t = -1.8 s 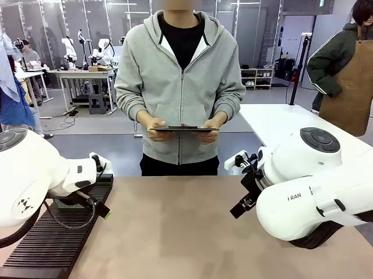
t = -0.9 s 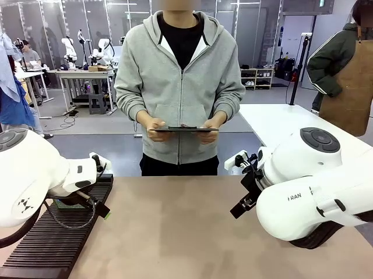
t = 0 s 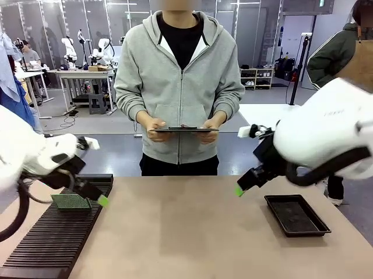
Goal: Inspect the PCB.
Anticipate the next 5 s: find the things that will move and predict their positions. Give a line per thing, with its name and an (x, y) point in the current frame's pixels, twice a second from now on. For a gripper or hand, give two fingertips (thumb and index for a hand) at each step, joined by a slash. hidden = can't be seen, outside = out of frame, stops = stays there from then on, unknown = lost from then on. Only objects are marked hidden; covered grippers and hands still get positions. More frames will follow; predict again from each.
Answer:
robot's left gripper: (105, 204)/(89, 195) (61, 183)/(57, 189) outside/(6, 207) outside outside outside outside outside outside outside (10, 204)/(24, 177)
robot's right gripper: (256, 186)/(236, 193) (281, 188)/(274, 177) (334, 201)/(338, 180) (367, 213)/outside (365, 218)/outside stops

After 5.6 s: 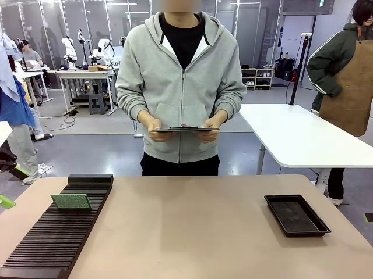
green circuit board: (71, 201) (71, 201) (71, 201) (71, 201) (71, 201) (71, 201) (71, 201) (72, 200) (76, 194) (80, 189) (83, 184)
robot's left gripper: (12, 205)/(26, 178) (34, 213)/(47, 188) (48, 208)/(58, 184) (50, 203)/(62, 182) (53, 209)/(65, 189) (61, 203)/(61, 202) (60, 204)/(62, 200) (60, 202)/(60, 201) (53, 187)/(53, 186) (57, 191)/(57, 191) (74, 193)/(74, 193)

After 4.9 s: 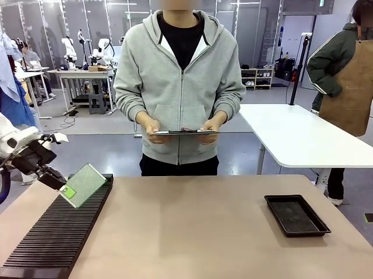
green circuit board: (83, 185) (85, 183) (103, 173) (115, 167) stops
hand on the left: (157, 129)/(168, 138) (158, 129)/(169, 138) (159, 129)/(169, 137) (159, 128)/(170, 137) (159, 128)/(170, 137) (160, 128)/(170, 137) (160, 128)/(171, 137) (156, 128)/(165, 139) (153, 128)/(160, 140) (138, 139)/(143, 152) (120, 155)/(122, 165)
hand on the right: (202, 129)/(198, 138) (202, 130)/(198, 138) (204, 129)/(199, 138) (204, 129)/(199, 137) (204, 129)/(199, 137) (204, 129)/(200, 137) (205, 129)/(200, 137) (207, 129)/(203, 139) (209, 130)/(207, 140) (209, 129)/(207, 139) (208, 128)/(205, 137)
robot's left gripper: (73, 195)/(73, 195) (74, 195)/(74, 195) (98, 183)/(98, 184) (115, 169)/(115, 169) (116, 175)/(116, 175) stops

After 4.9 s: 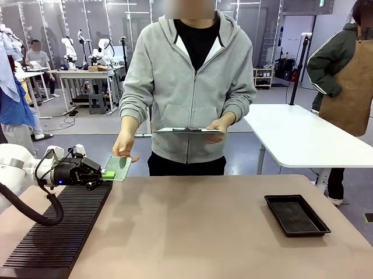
green circuit board: (116, 169) (116, 169) (116, 169) (116, 168) (117, 167) (126, 158) (153, 119) (163, 94) (164, 88) (170, 86) (178, 86)
black clipboard with paper: (189, 131) (191, 130) (196, 129) (190, 132) (184, 135) (185, 137) (186, 133) (184, 129) stops
hand on the left: (121, 152)/(123, 166) (119, 159)/(122, 163) (119, 160)/(122, 163) (119, 160)/(122, 162) (119, 160)/(122, 162) (128, 151)/(127, 153) (149, 120)/(144, 126) (164, 94)/(158, 103) (170, 85)/(166, 94) (171, 85)/(169, 92) (171, 86)/(172, 91)
robot's left gripper: (115, 176)/(115, 176) (115, 176)/(115, 176) (115, 176)/(115, 176) (115, 176)/(115, 176) (113, 170)/(115, 182) (110, 167)/(114, 182) (109, 164)/(113, 182) (109, 164)/(113, 183) (109, 164)/(113, 183) (109, 164)/(113, 183) (71, 158)/(79, 179)

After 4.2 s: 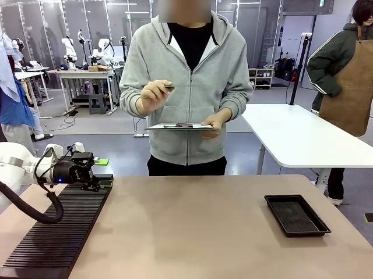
green circuit board: (166, 87) (173, 86) (180, 85) (184, 85) (183, 88) (185, 93) (179, 94) (200, 93) (216, 111) (214, 121) (213, 126)
black clipboard with paper: (181, 127) (182, 127) (183, 127) (184, 128) (185, 128) (185, 128) (190, 131) (199, 134) (201, 136) (197, 138) (198, 139)
hand on the left: (171, 84)/(168, 92) (171, 85)/(171, 91) (170, 87)/(173, 91) (171, 86)/(175, 90) (172, 87)/(176, 92) (174, 91)/(178, 96) (175, 90)/(179, 97) (207, 89)/(206, 96) (216, 106)/(214, 115) (213, 115)/(211, 126) (213, 119)/(209, 130)
hand on the right: (202, 123)/(201, 133) (203, 123)/(202, 134) (204, 124)/(203, 134) (205, 124)/(204, 134) (205, 124)/(204, 134) (206, 124)/(204, 135) (209, 126)/(207, 137) (216, 130)/(214, 141) (216, 131)/(213, 140) (213, 132)/(209, 142) (214, 133)/(210, 143)
robot's left gripper: (109, 164)/(113, 183) (105, 162)/(109, 181) (42, 162)/(53, 185) outside/(13, 207) outside/(9, 214) stops

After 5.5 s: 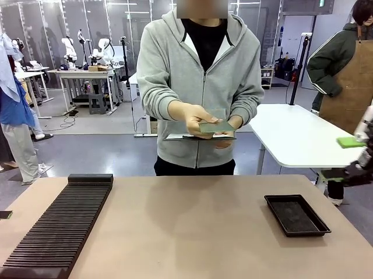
robot's right gripper: (325, 176)/(341, 145) (274, 163)/(283, 128) (244, 155)/(242, 118) (232, 149)/(230, 112) (221, 145)/(219, 112) (215, 138)/(215, 115) (213, 127)/(213, 123) stops

